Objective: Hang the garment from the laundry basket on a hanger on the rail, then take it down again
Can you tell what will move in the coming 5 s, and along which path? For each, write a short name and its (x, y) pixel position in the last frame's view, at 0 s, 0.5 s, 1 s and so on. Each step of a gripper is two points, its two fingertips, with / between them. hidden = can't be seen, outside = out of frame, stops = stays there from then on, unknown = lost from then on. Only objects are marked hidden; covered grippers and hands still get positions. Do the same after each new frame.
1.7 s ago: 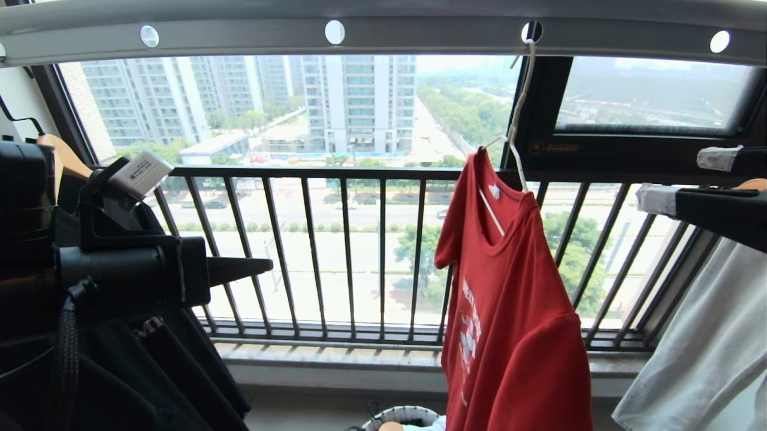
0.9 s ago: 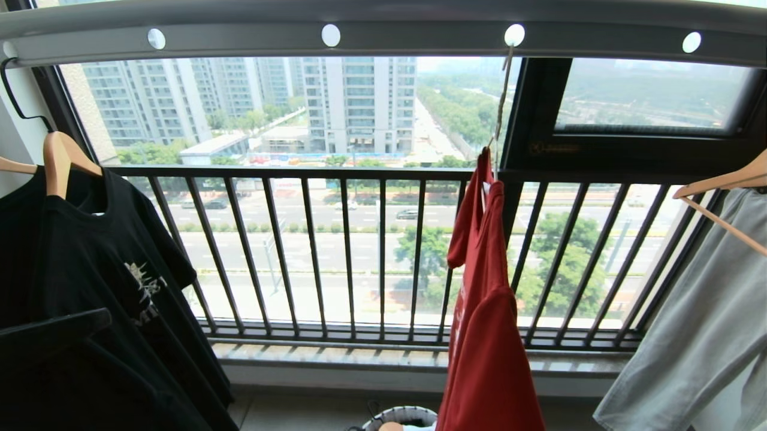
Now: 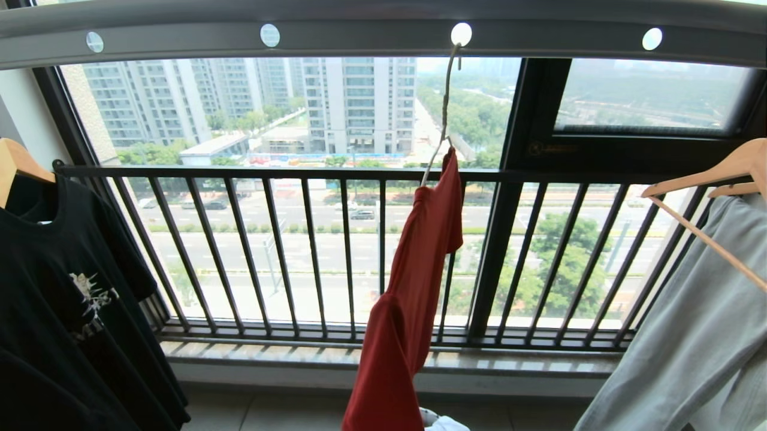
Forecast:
red T-shirt: (405, 306) (423, 309) (445, 306) (467, 302) (448, 300) (418, 302) (413, 303) (429, 302) (445, 302) (455, 296) (442, 296)
white wire hanger: (433, 170) (449, 172) (473, 170) (497, 168) (474, 165) (447, 165) (440, 165) (459, 164) (478, 163) (481, 161) (466, 161)

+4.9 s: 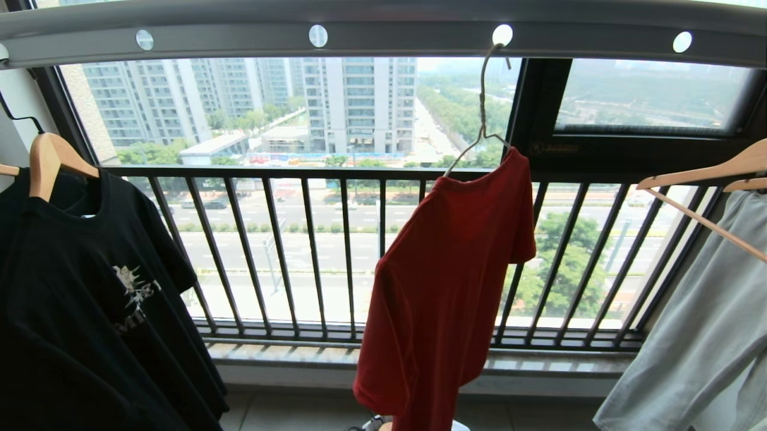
red T-shirt: (445, 296) (423, 299) (417, 301) (432, 299) (444, 299) (453, 297) (432, 298) (415, 300) (421, 300) (443, 298) (450, 303)
white wire hanger: (469, 160) (451, 162) (444, 163) (460, 163) (474, 163) (481, 162) (463, 162) (449, 163) (452, 163) (472, 163) (485, 161)
robot's right gripper: outside outside outside outside outside outside (729, 218)/(729, 217) (577, 168)/(578, 167) (511, 129)/(513, 129) (459, 127)/(510, 129) (462, 146)/(532, 143)

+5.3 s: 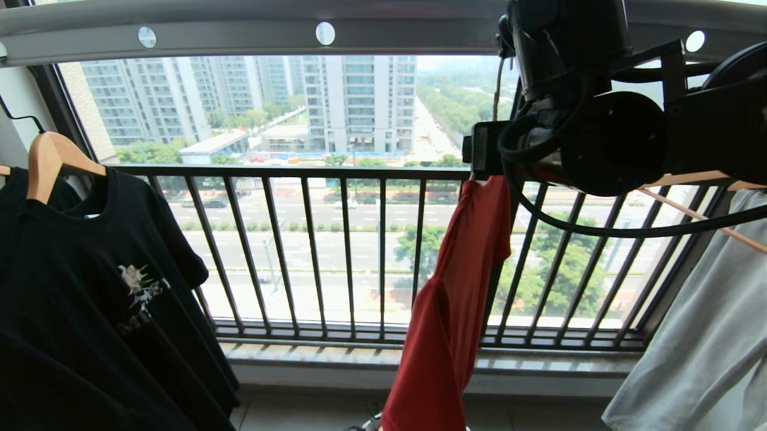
red T-shirt: (452, 305) (462, 311) (471, 304) (480, 297) (477, 291) (461, 293) (470, 289) (482, 286) (498, 286) (538, 291) (560, 291)
white wire hanger: (487, 160) (485, 164) (482, 168) (479, 173) (470, 174) (474, 166) (475, 161) (482, 155) (495, 147) (524, 135) (525, 133)
robot's right gripper: (468, 153)/(542, 149) (473, 156)/(552, 150) (469, 160)/(550, 150) (445, 163)/(520, 149) (440, 160)/(490, 149) (461, 153)/(467, 152) (463, 147)/(466, 146) (470, 138)/(474, 137) (482, 124)/(487, 124) (494, 115)/(498, 115) (488, 102)/(493, 102)

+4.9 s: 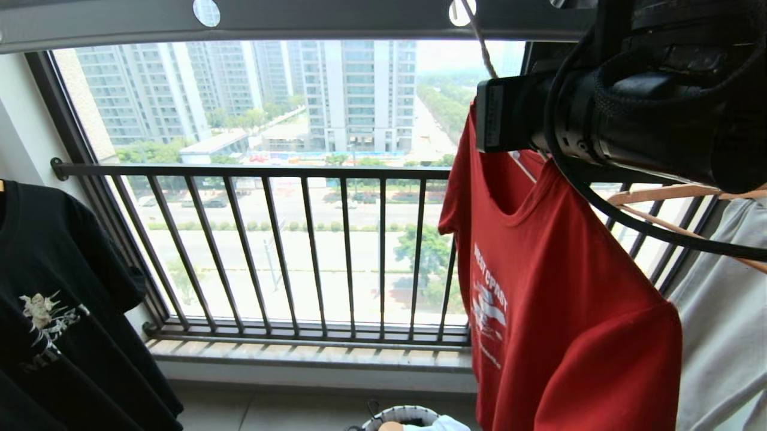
red T-shirt: (561, 291) (551, 292) (526, 297) (482, 305) (437, 302) (435, 299) (425, 273) (430, 274) (460, 296) (488, 311) (450, 314)
white wire hanger: (527, 132) (513, 139) (491, 147) (458, 162) (427, 180) (435, 172) (431, 139) (441, 141) (458, 167) (471, 177) (460, 173)
robot's right gripper: (487, 107)/(492, 106) (478, 100)/(483, 99) (449, 120)/(454, 119) (427, 127)/(432, 126) (413, 145)/(418, 144) (422, 136)/(427, 135) (437, 110)/(442, 110) (449, 110)/(454, 109) (454, 137)/(459, 136) (441, 149)/(476, 141) (443, 136)/(515, 121)

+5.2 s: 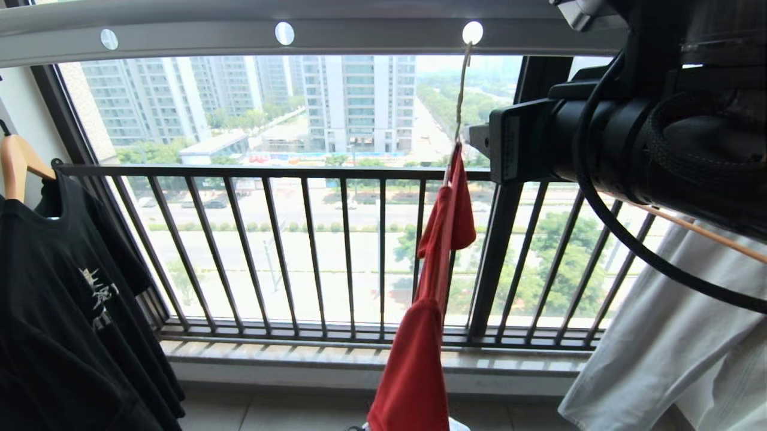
red T-shirt: (423, 314) (438, 308) (453, 302) (466, 297) (440, 295) (415, 293) (425, 297) (439, 304) (464, 311) (481, 310) (490, 301)
white wire hanger: (451, 170) (465, 170) (480, 170) (492, 170) (469, 168) (445, 167) (451, 163) (476, 164) (492, 166) (498, 166) (499, 163)
robot's right gripper: (468, 135)/(524, 123) (526, 130)/(527, 129) (518, 137)/(520, 136) (493, 143)/(541, 130) (460, 149)/(535, 129) (436, 145)/(518, 123) (437, 139)/(523, 117) (449, 140)/(533, 120) (460, 142)/(536, 125) (467, 131)/(522, 120) (486, 129)/(491, 128)

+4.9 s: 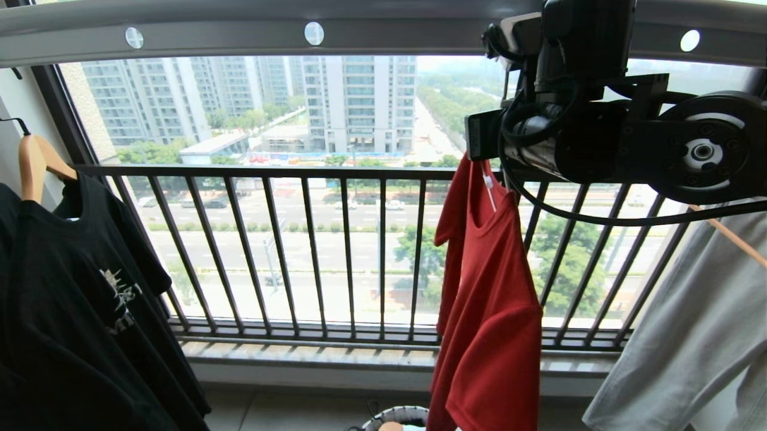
red T-shirt: (489, 304) (491, 294) (500, 285) (513, 278) (521, 263) (556, 287) (565, 325) (545, 351) (538, 353) (529, 348) (524, 350)
white wire hanger: (497, 164) (505, 161) (508, 156) (529, 142) (550, 123) (583, 145) (585, 207) (565, 262) (551, 264) (535, 260) (524, 262)
robot's right gripper: (485, 128)/(497, 126) (486, 125)/(491, 124) (493, 119)/(497, 118) (510, 100)/(515, 100) (529, 77)/(534, 77) (545, 96)/(551, 96) (533, 169)/(538, 167) (508, 230)/(511, 227) (498, 231)/(501, 229) (483, 232)/(486, 229) (478, 240)/(481, 237)

